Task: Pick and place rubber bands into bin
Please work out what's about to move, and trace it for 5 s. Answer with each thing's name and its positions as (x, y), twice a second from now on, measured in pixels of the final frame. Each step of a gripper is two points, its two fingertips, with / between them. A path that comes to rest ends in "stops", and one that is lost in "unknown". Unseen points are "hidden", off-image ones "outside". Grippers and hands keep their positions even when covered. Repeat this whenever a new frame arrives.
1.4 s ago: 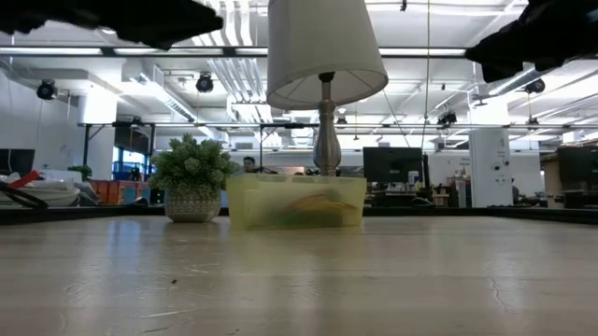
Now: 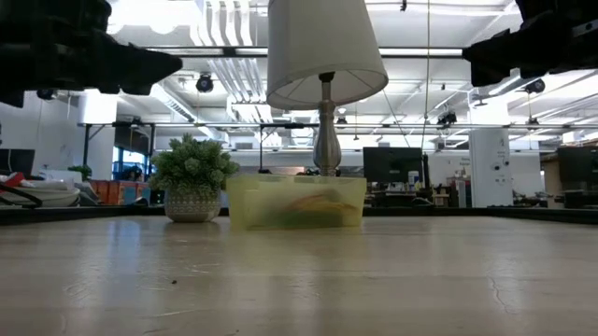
robot's left gripper: (180, 51)/(171, 47) (172, 57)/(163, 52) (171, 65)/(164, 61) (170, 58)/(164, 54) (163, 72)/(152, 68) (144, 69)/(132, 67) (137, 75)/(123, 73) (135, 75)/(119, 73) (138, 78)/(123, 71) stops
robot's right gripper: (470, 50)/(463, 53) (475, 52)/(468, 56) (485, 63)/(478, 67) (492, 68)/(485, 71) (492, 68)/(485, 71) (492, 68)/(485, 70) (492, 68)/(485, 71) (480, 81)/(474, 83) stops

